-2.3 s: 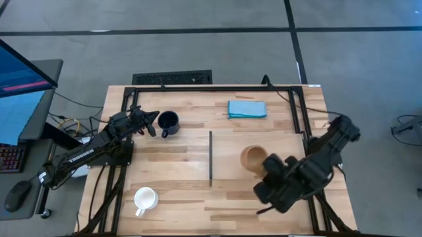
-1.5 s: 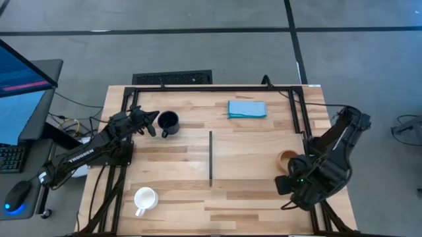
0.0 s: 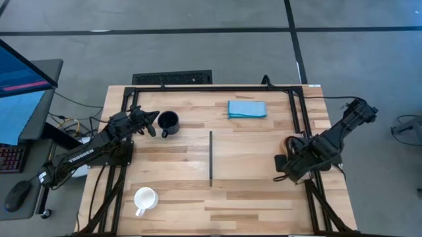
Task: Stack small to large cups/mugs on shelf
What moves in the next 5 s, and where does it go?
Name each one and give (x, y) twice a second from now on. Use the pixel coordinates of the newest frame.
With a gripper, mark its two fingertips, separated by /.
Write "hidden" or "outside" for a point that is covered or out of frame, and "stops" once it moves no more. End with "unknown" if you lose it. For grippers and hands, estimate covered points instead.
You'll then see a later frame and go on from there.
robot's right gripper: (292, 168)/(296, 168) (291, 169)/(296, 169) (292, 170)/(297, 170) (288, 170)/(301, 170) (289, 172)/(302, 171) (273, 143)/(281, 137) (295, 97)/(303, 87) (301, 94)/(308, 87) (294, 102)/(302, 94) (297, 98)/(302, 89) (301, 96)/(308, 90)

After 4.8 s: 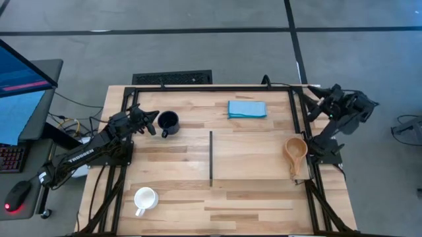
robot's right gripper: (301, 94)/(308, 86) (301, 96)/(308, 90) (280, 117)/(285, 109) (268, 117)/(274, 110) (270, 105)/(277, 99) (280, 100)/(288, 96) (293, 96)/(302, 94) (301, 94)/(309, 94) (296, 98)/(304, 97) stops

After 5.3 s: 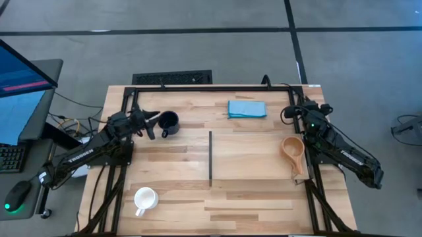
robot's left gripper: (161, 112)/(163, 115) (164, 117)/(165, 121) (163, 115)/(164, 120) (167, 117)/(168, 121) (166, 114)/(167, 119) (170, 121)/(171, 125) (172, 124)/(173, 128) (174, 125)/(175, 129) (173, 128)/(173, 132) (171, 130)/(172, 134) (173, 133)/(174, 133)

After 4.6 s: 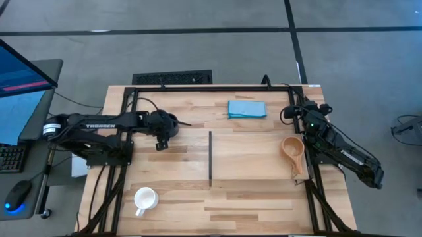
black mug: (168, 126) (169, 126) (178, 129) (187, 134) (191, 125) (200, 120) (214, 120) (224, 131) (233, 133) (241, 136) (244, 142)
robot's left gripper: (171, 131)/(172, 135) (174, 132)/(174, 132) (184, 134)/(184, 135) (190, 140)/(190, 140) (194, 130)/(194, 130) (204, 126)/(204, 126) (218, 127)/(218, 127) (227, 139)/(227, 139) (236, 148)/(236, 149) (243, 147)/(243, 147) (246, 145)/(246, 145)

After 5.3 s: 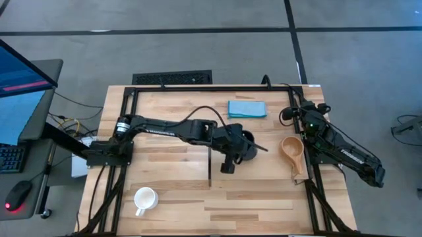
robot's left gripper: (247, 154)/(247, 154) (248, 158)/(248, 158) (247, 158)/(247, 159) (248, 157)/(248, 159) (248, 157)/(248, 159) (248, 157)/(248, 160) (250, 152)/(249, 159) (250, 126)/(249, 133) (227, 100)/(227, 108) (186, 107)/(187, 114) (176, 115)/(177, 121)
robot's right gripper: (294, 99)/(302, 97) (294, 99)/(302, 97) (294, 99)/(302, 97) (294, 99)/(302, 97) (294, 99)/(302, 97) (294, 99)/(302, 97) (294, 99)/(302, 97) (294, 98)/(302, 97) (297, 95)/(305, 94) (288, 93)/(293, 89) (279, 99)/(282, 92)

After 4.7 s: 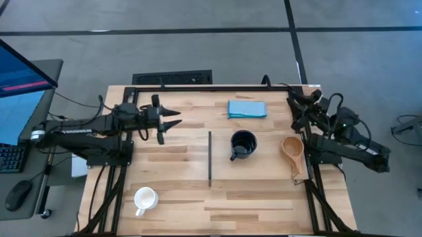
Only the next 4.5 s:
robot's left gripper: (181, 112)/(182, 119) (175, 116)/(177, 122) (176, 119)/(177, 124) (176, 120)/(177, 126) stops
robot's right gripper: (287, 98)/(291, 92) (271, 104)/(274, 96) (258, 114)/(260, 106) (254, 128)/(255, 118) (249, 133)/(251, 122) (247, 138)/(249, 127) (246, 141)/(248, 129) (246, 134)/(250, 124) (249, 133)/(254, 125) (250, 135)/(255, 128)

